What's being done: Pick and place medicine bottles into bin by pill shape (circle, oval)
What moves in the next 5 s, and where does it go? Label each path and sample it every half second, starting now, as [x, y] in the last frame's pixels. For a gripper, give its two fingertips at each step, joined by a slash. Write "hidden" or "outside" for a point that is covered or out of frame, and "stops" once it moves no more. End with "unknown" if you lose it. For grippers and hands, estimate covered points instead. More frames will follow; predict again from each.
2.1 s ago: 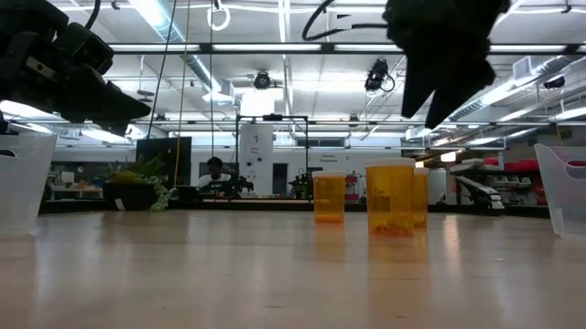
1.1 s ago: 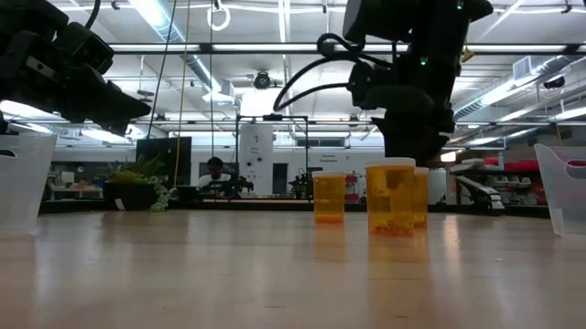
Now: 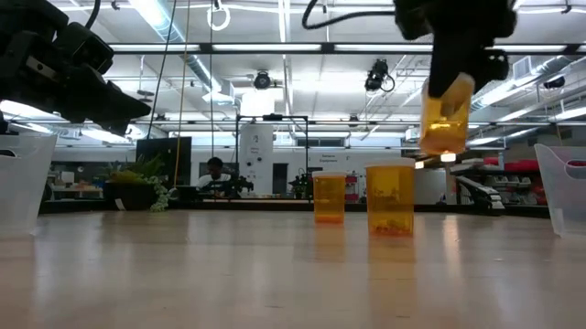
amber pill bottle with white cap: [446, 114] [540, 101] [584, 115] hidden hidden hidden hidden hidden hidden hidden hidden
robot's right gripper: [434, 97]/[445, 116] [546, 79]/[549, 105] outside outside outside outside [483, 59]/[492, 89] [397, 101]/[408, 123] [322, 109]/[337, 122] [325, 156]/[338, 157] [353, 176]/[363, 174]

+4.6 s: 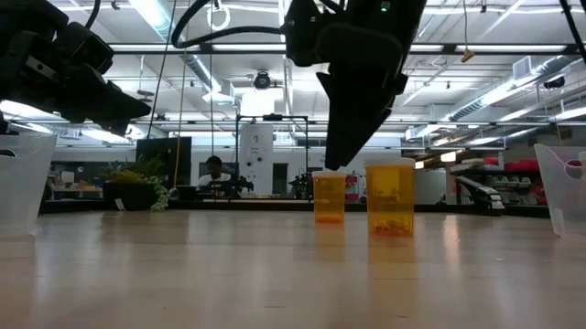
amber pill bottle with white cap: [390, 196] [391, 196] [392, 196] [406, 191] [455, 159] [550, 99] hidden hidden hidden hidden hidden
robot's right gripper: [332, 168]/[342, 166] [360, 179]/[369, 175] [368, 180]/[376, 178] [377, 181]/[383, 179] [418, 141]/[421, 146] [546, 83]/[524, 101] outside outside outside outside outside

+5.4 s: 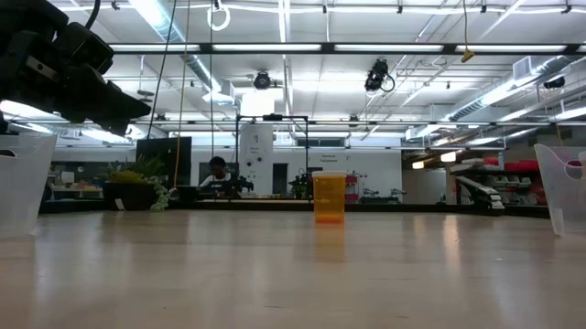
robot's right gripper: outside outside outside outside outside outside [489, 122]/[495, 133] [357, 125]/[373, 131] [307, 138]/[334, 141] [304, 148]/[332, 154] [313, 173]/[339, 177]

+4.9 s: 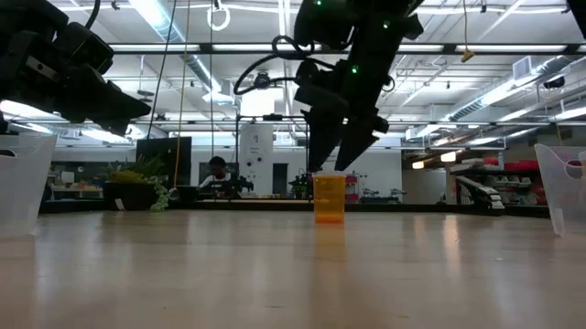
amber pill bottle with white cap: [329, 197] [330, 197] [341, 196] [364, 188] [456, 176] [549, 100] hidden hidden hidden hidden hidden
robot's right gripper: [312, 169]/[338, 172] [317, 184]/[340, 187] [319, 184]/[334, 186] [347, 171]/[357, 173] [435, 158]/[433, 170] [540, 79]/[522, 117] outside outside outside outside outside

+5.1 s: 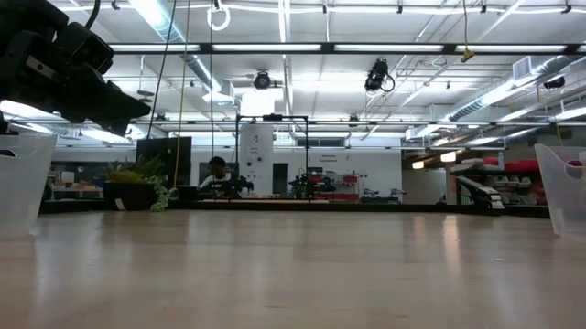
robot's right gripper: outside outside outside outside outside/[543, 36] outside outside outside [425, 29]/[425, 29] [447, 67]/[447, 67] [455, 85]/[455, 85]

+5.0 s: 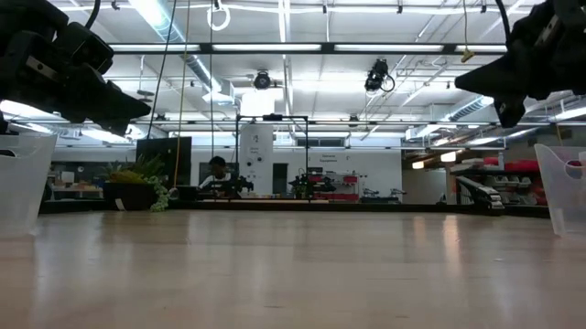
robot's right gripper: [455, 84]/[455, 84] [456, 85]/[455, 86] [468, 24]/[467, 24] [458, 51]/[458, 51] [456, 94]/[455, 95] [460, 114]/[459, 114] stops

